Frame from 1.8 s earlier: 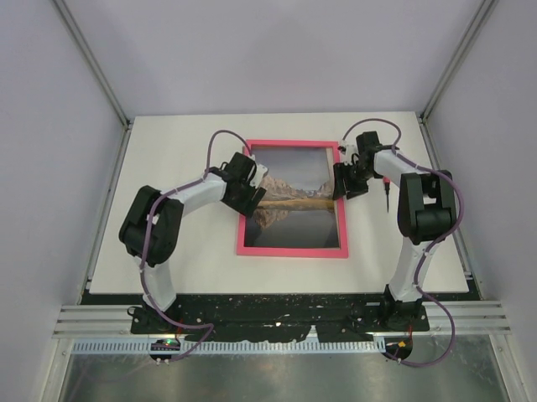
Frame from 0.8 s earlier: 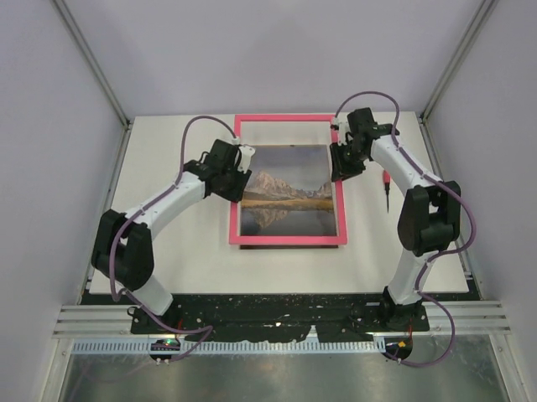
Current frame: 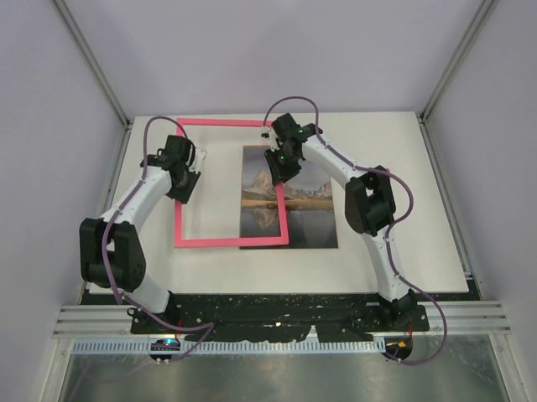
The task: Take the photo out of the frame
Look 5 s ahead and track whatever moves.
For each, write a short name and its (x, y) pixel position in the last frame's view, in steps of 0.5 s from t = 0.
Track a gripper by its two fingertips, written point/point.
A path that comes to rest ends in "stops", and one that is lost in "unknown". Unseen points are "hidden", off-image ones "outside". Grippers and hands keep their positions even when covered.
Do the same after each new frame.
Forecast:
pink picture frame: (228, 178) (210, 184) (193, 192) (186, 194) (183, 194) (180, 194) (170, 196) (162, 198) stops
robot's left gripper: (177, 197)/(185, 201) (153, 205)/(161, 208) (137, 203)/(144, 205) (131, 199)/(137, 201) (128, 205)/(134, 206) (126, 208)/(133, 209) (125, 200)/(135, 202) (125, 200)/(137, 203) (148, 204)/(161, 208) (170, 206)/(182, 213) (178, 208)/(189, 217)
robot's right gripper: (274, 185)/(281, 182) (251, 196)/(257, 193) (235, 211)/(245, 205) (228, 220)/(238, 208) (223, 212)/(234, 200) (220, 211)/(231, 199) (205, 216)/(215, 203) (203, 209)/(214, 195) (211, 197)/(223, 183) (261, 177)/(274, 161) (322, 199)/(337, 186)

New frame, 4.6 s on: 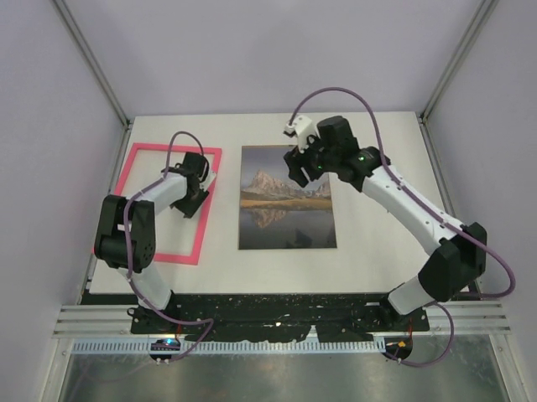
robot's left gripper: (174, 207)/(185, 215) (181, 206)/(192, 215) (187, 202)/(198, 212) (196, 201)/(208, 211) (206, 206)/(220, 215) (200, 202)/(220, 213) (201, 201)/(225, 211) (202, 200)/(227, 207) (206, 208)/(231, 210) (213, 204)/(237, 204) (225, 179)/(250, 179)
robot's right gripper: (291, 175)/(305, 161) (322, 196)/(337, 184) (325, 192)/(340, 181) (326, 191)/(341, 180) (326, 191)/(341, 180) (326, 191)/(341, 180) (326, 191)/(341, 180) (313, 195)/(326, 183) (276, 203)/(286, 187) (290, 201)/(302, 184) (319, 188)/(335, 181)

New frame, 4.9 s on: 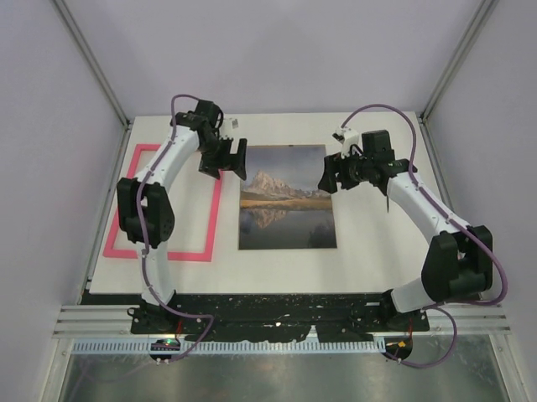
mountain landscape photo: (286, 193) (286, 193) (286, 193) (288, 193) (289, 193) (289, 191) (286, 189) (284, 189) (288, 189) (299, 185) (307, 177)
brown backing board: (286, 193) (286, 193) (286, 193) (288, 193) (289, 192) (289, 191) (286, 188) (284, 188) (288, 188) (299, 184) (307, 176)
robot's left gripper: (222, 178)/(246, 178) (240, 198)/(263, 198) (237, 199)/(262, 199) (242, 201)/(266, 199) (244, 201)/(268, 199) (244, 201)/(267, 199) (243, 202)/(266, 199) (241, 202)/(265, 200) (244, 204)/(267, 201) (258, 205)/(278, 202) (265, 200)/(281, 196)
robot's right gripper: (319, 187)/(335, 180) (327, 181)/(341, 182) (323, 188)/(335, 191) (322, 193)/(335, 197) (322, 193)/(334, 197) (325, 190)/(333, 195) (328, 183)/(330, 185) (311, 193)/(316, 194) (312, 189)/(313, 190) (331, 186)/(331, 186) (336, 176)/(336, 177)

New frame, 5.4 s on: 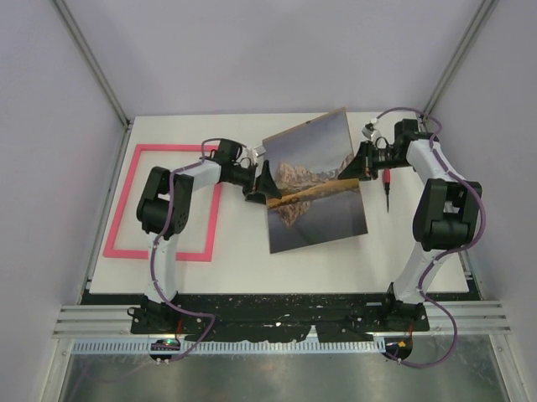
mountain landscape photo: (312, 182) (312, 185) (311, 188) (308, 188) (297, 191) (287, 197) (284, 200) stops
brown backing board: (312, 181) (312, 184) (311, 188) (308, 188) (297, 190) (287, 196) (284, 199) (281, 200) (278, 199) stops
robot's left gripper: (271, 203)/(282, 197) (276, 201)/(284, 193) (279, 199)/(284, 190) (279, 191)/(279, 191) (269, 190)/(270, 190) (259, 195)/(260, 195) (257, 197)/(260, 196) (255, 198)/(259, 195) (255, 198)/(259, 195) (256, 192)/(258, 190) (255, 187)/(258, 185)
robot's right gripper: (338, 178)/(339, 178) (342, 181)/(342, 182) (341, 189)/(341, 190) (338, 193)/(341, 197) (326, 201)/(330, 207) (325, 201)/(330, 207) (323, 204)/(329, 210) (318, 208)/(324, 213) (314, 208)/(320, 213) (314, 206)/(320, 210) (324, 201)/(332, 205)

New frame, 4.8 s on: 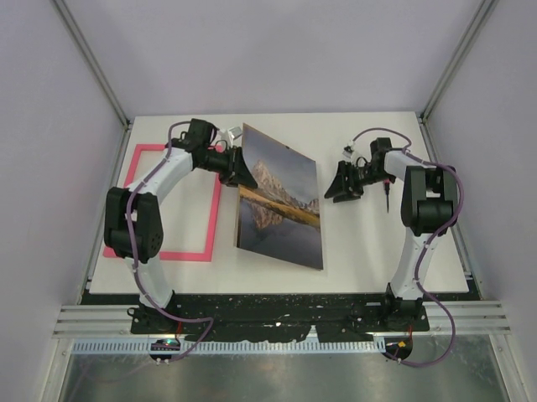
mountain landscape photo: (280, 197) (281, 198) (277, 200) (275, 200) (272, 200) (272, 200) (272, 201) (269, 201) stops
brown backing board: (279, 196) (277, 196) (274, 198) (272, 198) (270, 198) (269, 198) (268, 198) (266, 198) stops
robot's left gripper: (255, 187)/(257, 185) (255, 188)/(260, 185) (256, 190)/(258, 189) (255, 191)/(256, 191) (251, 187)/(254, 186) (251, 187)/(255, 185) (250, 187)/(255, 184) (250, 185)/(255, 183) (249, 183)/(253, 181) (249, 183)/(250, 182) (242, 179)/(243, 179)
robot's right gripper: (325, 198)/(332, 201) (311, 207)/(318, 211) (311, 208)/(317, 213) (315, 207)/(321, 212) (315, 206)/(322, 211) (308, 210)/(314, 215) (306, 211)/(312, 216) (301, 214)/(306, 218) stops

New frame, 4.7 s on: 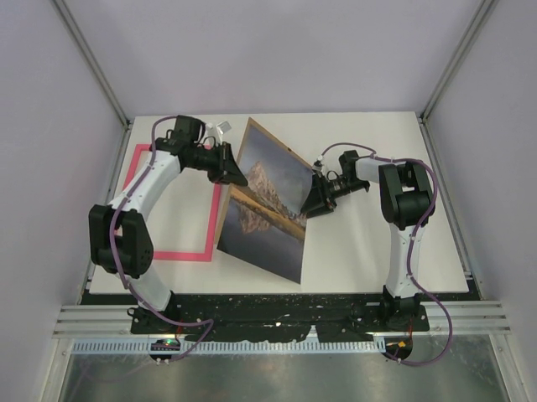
mountain landscape photo: (268, 201) (266, 196) (263, 191) (261, 189) (260, 189) (262, 193) (263, 196) (262, 196) (260, 196) (254, 193) (239, 183)
brown backing board: (266, 198) (263, 193) (261, 188) (259, 186) (258, 186) (258, 189) (259, 191) (258, 191) (255, 190) (249, 187) (234, 177)
robot's left gripper: (246, 183)/(248, 182) (241, 176)/(242, 175) (237, 175)/(238, 175) (233, 175)/(234, 174) (233, 176)/(234, 175) (232, 177)/(234, 176) (232, 178)/(234, 175) (232, 178)/(234, 176) (231, 178)/(231, 178) (225, 176)/(226, 176) (206, 170)/(206, 170)
robot's right gripper: (301, 212)/(306, 216) (303, 211)/(307, 215) (304, 210)/(307, 216) (303, 212)/(306, 218) (297, 212)/(299, 219) (297, 216)/(302, 221) (297, 216)/(302, 222) (293, 218)/(298, 224) (293, 218)/(298, 224) (296, 216)/(302, 220) (294, 207)/(300, 211)

